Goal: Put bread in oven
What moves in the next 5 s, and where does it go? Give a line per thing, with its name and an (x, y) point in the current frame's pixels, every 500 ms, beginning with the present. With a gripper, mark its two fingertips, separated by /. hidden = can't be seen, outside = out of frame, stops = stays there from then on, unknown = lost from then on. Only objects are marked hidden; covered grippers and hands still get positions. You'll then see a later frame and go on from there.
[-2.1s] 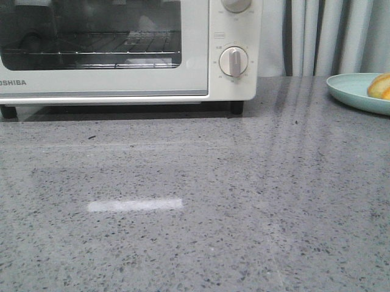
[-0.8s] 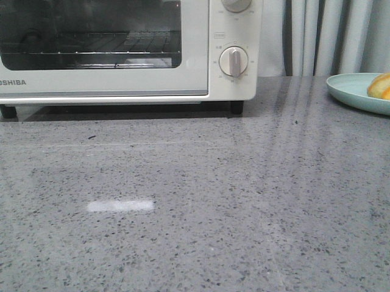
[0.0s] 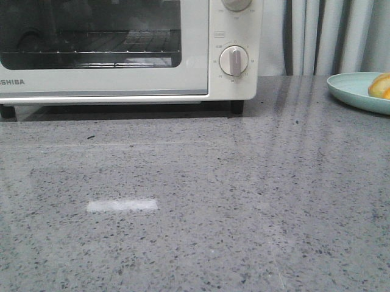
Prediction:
toaster oven door with glass window: (102, 46) (102, 46) (102, 46) (102, 46) (102, 47) (102, 59) (100, 108) (102, 129) stops
left gripper: outside outside outside outside outside (26, 26)/(18, 39) (6, 112)/(1, 130) (4, 123)/(1, 131) outside outside outside

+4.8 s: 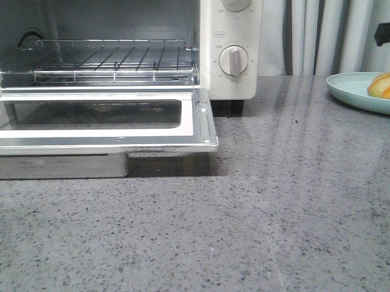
golden croissant: (383, 86) (383, 86) hidden hidden (60, 11) (75, 29) (82, 44) (91, 39) (94, 40) stops
right gripper: (377, 43)/(386, 32) (367, 55)/(385, 49) outside outside (52, 0)/(89, 11) (50, 11)/(103, 35) (50, 31)/(110, 53) (72, 45)/(123, 51) (81, 48)/(119, 62) outside outside

